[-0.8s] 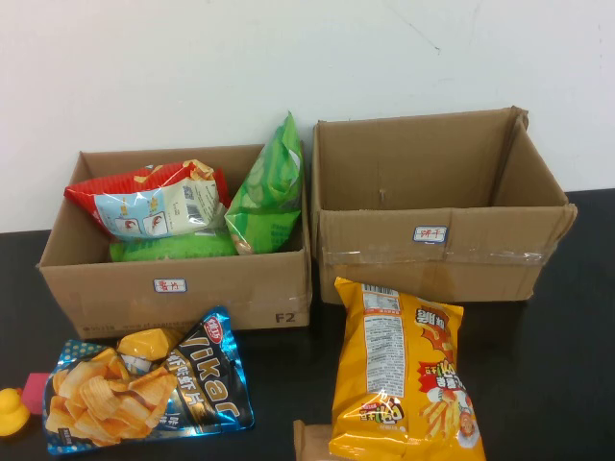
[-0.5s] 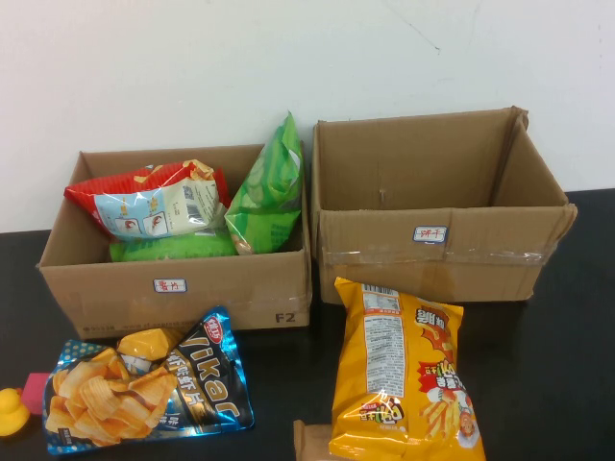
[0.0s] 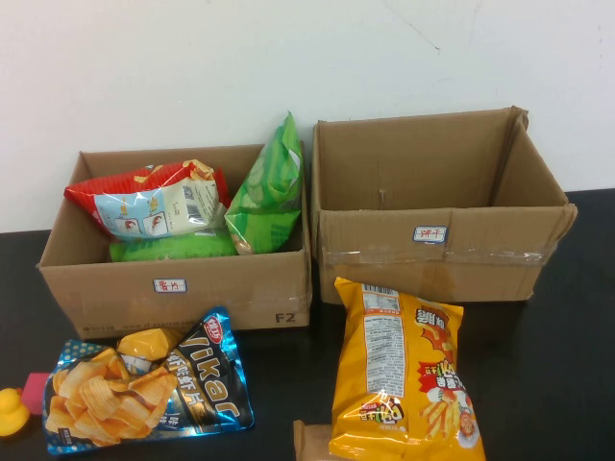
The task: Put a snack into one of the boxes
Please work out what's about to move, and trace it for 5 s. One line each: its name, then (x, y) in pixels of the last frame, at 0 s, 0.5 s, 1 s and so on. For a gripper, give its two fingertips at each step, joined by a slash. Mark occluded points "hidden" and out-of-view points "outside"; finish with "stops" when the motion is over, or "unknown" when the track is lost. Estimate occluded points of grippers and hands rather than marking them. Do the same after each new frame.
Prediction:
blue Vikar chip bag: (151, 394) (151, 394) (151, 394) (151, 394) (151, 394) (148, 399) (142, 366) (149, 219) (162, 195) (172, 210) (173, 213)
small yellow snack packet: (149, 350) (149, 350) (149, 350) (149, 350) (149, 350) (147, 352) hidden (136, 356) stops
robot's left gripper: outside outside (17, 423)/(17, 423) (67, 385)/(82, 402) (111, 365)/(142, 424) (147, 383)/(163, 435) (151, 380)/(162, 397) (156, 211)/(174, 231) (186, 176)/(195, 195) (154, 156)/(198, 198) (111, 331)/(168, 336)

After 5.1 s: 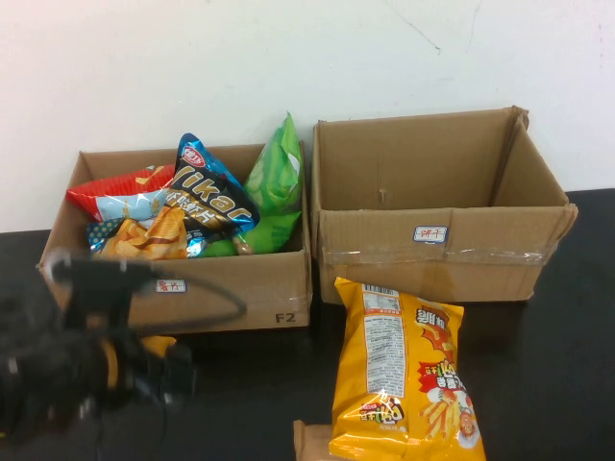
blue Vikar chip bag: (173, 213) (173, 213) (174, 214) (174, 214) (175, 214) (175, 214) (175, 214) (177, 216) (178, 217) (182, 226) (183, 236)
small yellow snack packet: (136, 356) (136, 356) (149, 355) (162, 354) (175, 352) (270, 221) (376, 91) hidden hidden hidden hidden
robot's left gripper: (117, 373)/(181, 377) (130, 394)/(189, 400) (121, 353)/(176, 363) (139, 365)/(181, 377) (179, 386)/(181, 387) (297, 236)/(299, 237) (397, 145)/(408, 147) (341, 122)/(377, 130) (238, 175)/(238, 175) (92, 274)/(92, 274) outside

